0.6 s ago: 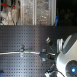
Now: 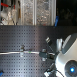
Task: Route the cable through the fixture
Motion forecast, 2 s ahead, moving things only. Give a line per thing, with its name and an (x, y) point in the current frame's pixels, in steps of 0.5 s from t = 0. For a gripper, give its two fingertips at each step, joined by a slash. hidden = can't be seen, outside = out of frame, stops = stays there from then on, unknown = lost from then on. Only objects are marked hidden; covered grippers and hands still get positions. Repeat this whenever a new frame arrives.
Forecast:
white cable: (38, 53) (37, 54) (37, 55) (37, 55) (36, 55)
robot's right gripper: (55, 54)/(55, 53) (49, 56)/(49, 55) (48, 58)/(48, 57) (44, 56)/(44, 55) (43, 55)/(43, 54)

